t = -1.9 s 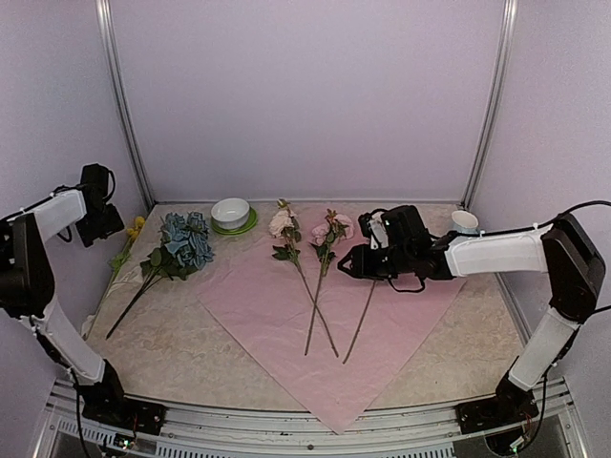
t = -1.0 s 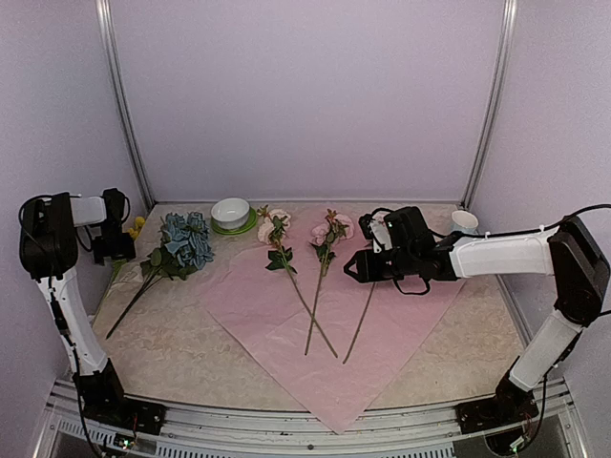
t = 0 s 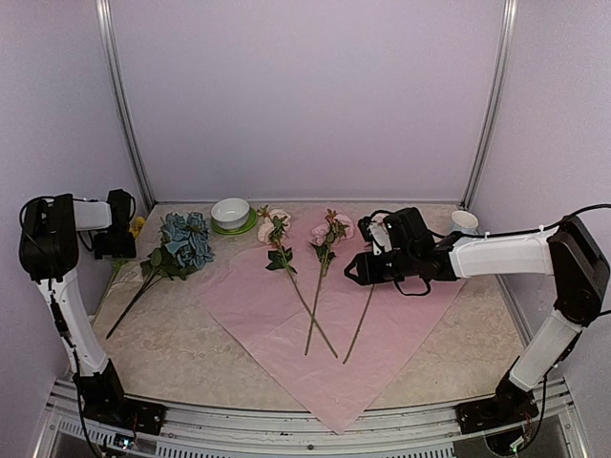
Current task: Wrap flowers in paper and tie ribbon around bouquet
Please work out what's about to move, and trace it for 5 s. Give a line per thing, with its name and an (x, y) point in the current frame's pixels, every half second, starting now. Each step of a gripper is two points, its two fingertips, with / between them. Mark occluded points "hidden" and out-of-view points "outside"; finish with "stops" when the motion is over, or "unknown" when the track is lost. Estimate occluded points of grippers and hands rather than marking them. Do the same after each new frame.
yellow flower stem: (117, 264) (117, 264) (142, 218) (167, 171) (192, 130) (225, 144) (258, 159) (286, 170) (301, 173) (320, 188) (337, 214)
robot's left gripper: (102, 257)/(126, 256) (108, 255)/(130, 254) (117, 258)/(118, 258) (118, 222)/(118, 222) (193, 143)/(194, 142) (263, 148)/(263, 148) (291, 168)/(291, 167) (313, 183)/(313, 183) (319, 180)/(319, 179) (323, 191)/(327, 187) (178, 210)/(213, 192)
robot's right gripper: (346, 272)/(358, 271) (345, 279)/(357, 278) (343, 275)/(355, 274) (344, 278)/(356, 276) (325, 241)/(338, 235) (295, 231)/(308, 216) (294, 223)/(305, 211) (314, 197)/(322, 192) (315, 226)/(328, 211) (323, 218)/(324, 217) (330, 236)/(331, 237)

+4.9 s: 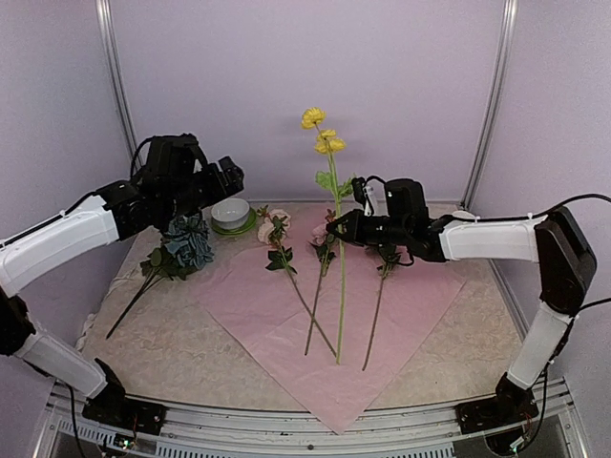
yellow flower stem: (336, 205) (338, 242) (342, 253) stops
blue flower bunch: (172, 259) (172, 259) (172, 259) (174, 252) (186, 215) (220, 160) (267, 140) (313, 203) (316, 243) (310, 251) (313, 251)
robot's left gripper: (208, 193)/(244, 174) (142, 259)/(174, 242) (134, 277)/(167, 270) (146, 287)/(161, 290) (156, 277)/(157, 278) (216, 192)/(216, 192) (302, 199)/(302, 199) (275, 212)/(309, 206) (254, 266)/(273, 270) (253, 253)/(269, 259) (267, 249)/(282, 257)
robot's right gripper: (329, 227)/(330, 227) (333, 252)/(336, 253) (340, 235)/(355, 238) (342, 237)/(358, 238) (344, 240)/(360, 240) (322, 232)/(344, 227) (289, 221)/(297, 213) (323, 244)/(324, 244) (328, 273)/(346, 277) (393, 240)/(406, 242) (372, 260)/(381, 259)

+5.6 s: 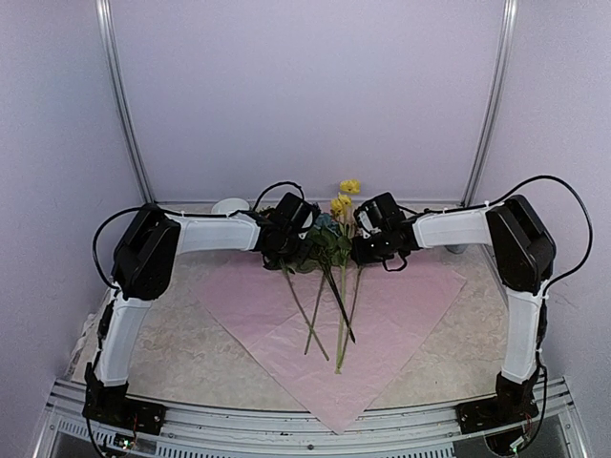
blue flower bunch: (320, 252) (308, 250) (308, 250) (308, 250) (308, 250) (308, 250) (308, 250) (307, 248) stops
pink and purple wrapping paper: (330, 310) (330, 310) (330, 310) (330, 310) (330, 310) (330, 310) (330, 305) (330, 299) (330, 300) (330, 297) (329, 293)
robot's left gripper: (292, 243)/(307, 252) (170, 223)/(202, 223) (121, 270)/(151, 263) (159, 264)/(189, 263) (166, 261)/(196, 261) (173, 252)/(204, 251) (178, 244)/(210, 244) (258, 285)/(273, 319) (292, 331)/(289, 371) (296, 351)/(296, 352) (284, 338)/(284, 338)
robot's right gripper: (352, 256)/(361, 255) (369, 225)/(383, 224) (369, 245)/(383, 241) (371, 271)/(386, 265) (334, 407)/(342, 369) (336, 416)/(349, 378) (337, 391)/(343, 382) (346, 370)/(346, 370) (340, 374)/(340, 374) (342, 360)/(354, 342) (358, 373)/(364, 346)

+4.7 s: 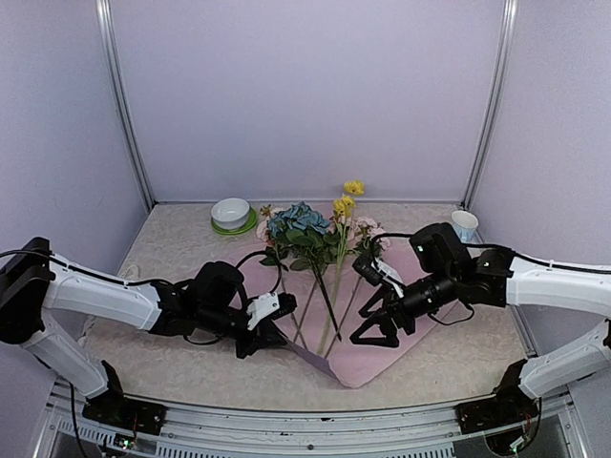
pink and purple wrapping paper: (329, 295) (329, 291) (329, 287) (329, 284) (329, 281) stops
robot's left gripper: (286, 341)/(286, 341) (281, 338)/(281, 339) (276, 333)/(276, 333) (272, 335)/(272, 335) (281, 335)/(281, 335) (282, 325)/(282, 325) (282, 326)/(282, 327) (281, 324)/(286, 326) (289, 303)/(298, 312) (271, 324)/(276, 327) (234, 333)/(239, 335)
robot's right gripper: (352, 338)/(361, 314) (346, 392)/(349, 357) (340, 392)/(345, 362) (346, 362)/(346, 362) (362, 355)/(362, 355) (369, 344)/(374, 342) (363, 311)/(373, 303) (346, 336)/(348, 335) (352, 340)/(353, 339) stops

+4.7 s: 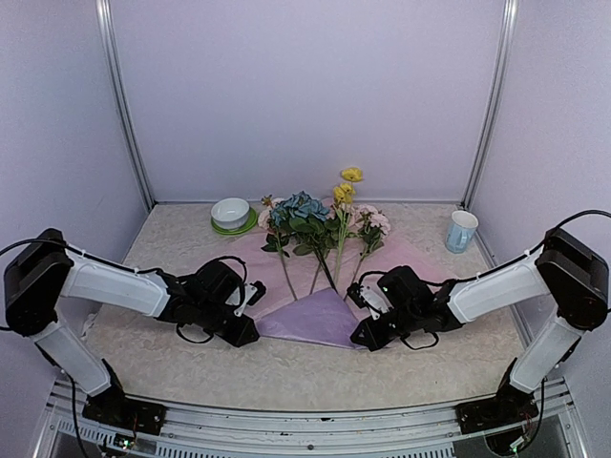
light pink flower stem: (363, 259) (363, 259) (363, 259) (363, 259) (363, 259) (363, 259) (363, 259) (354, 252) (342, 244) stops
pink and purple wrapping paper: (329, 278) (329, 278) (329, 278) (329, 278) (329, 278) (325, 277) (320, 276) (303, 273) (292, 272) stops
robot's left gripper: (251, 336)/(256, 339) (256, 307)/(265, 311) (304, 313)/(311, 321) (300, 317)/(306, 323) (300, 317)/(306, 323) (300, 316)/(307, 323) (300, 316)/(306, 323) (300, 315)/(305, 321) (299, 315)/(305, 320) (298, 314)/(303, 318) (290, 287)/(304, 293)
robot's right gripper: (353, 339)/(354, 338) (357, 338)/(359, 337) (357, 338)/(361, 337) (403, 293)/(425, 298) (451, 270)/(466, 282) (418, 266)/(430, 278) (401, 271)/(408, 277) (374, 243)/(374, 243) (320, 247)/(320, 247) (306, 266)/(306, 266) (307, 275)/(307, 275)

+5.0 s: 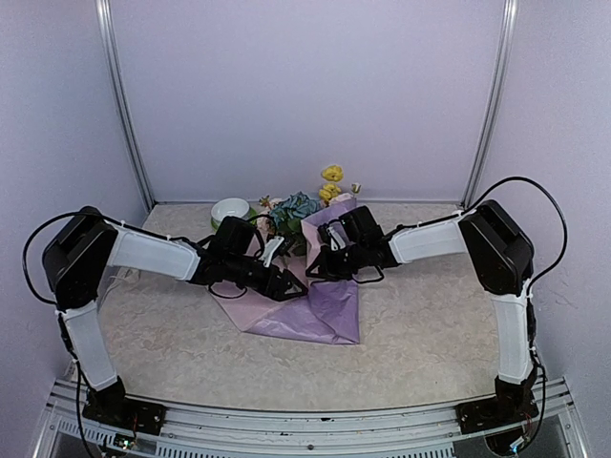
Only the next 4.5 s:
yellow flower stem: (332, 239) (332, 239) (328, 241) (321, 242) (321, 242) (320, 244) (320, 250) (321, 258) stops
blue flower bunch: (302, 236) (302, 236) (297, 236) (291, 237) (291, 237) (290, 238) (289, 245) (289, 254) stops
pale peach flower stem: (280, 252) (280, 252) (277, 250) (273, 249) (273, 249) (272, 250) (270, 257) (269, 266) stops
light pink flower stem: (341, 243) (341, 243) (336, 246) (329, 247) (329, 247) (329, 248) (329, 254) (330, 262) stops
pink and purple wrapping paper: (291, 274) (291, 274) (288, 275) (284, 275) (284, 276) (284, 278) (286, 288) (288, 300) stops
robot's left gripper: (292, 286)/(307, 293) (303, 284)/(318, 291) (303, 288)/(304, 288) (288, 295)/(288, 295) (287, 296)/(288, 296) (286, 296)/(286, 296) (285, 310)/(285, 310) (293, 322)/(294, 322) (286, 319)/(286, 319) (283, 320)/(286, 320)
robot's right gripper: (307, 274)/(307, 274) (306, 273)/(307, 273) (305, 272)/(310, 274) (322, 268)/(339, 267) (317, 327)/(332, 332) (314, 339)/(316, 340) (328, 348)/(329, 348) (343, 363)/(346, 363) (336, 329)/(347, 327) (316, 336)/(321, 336)

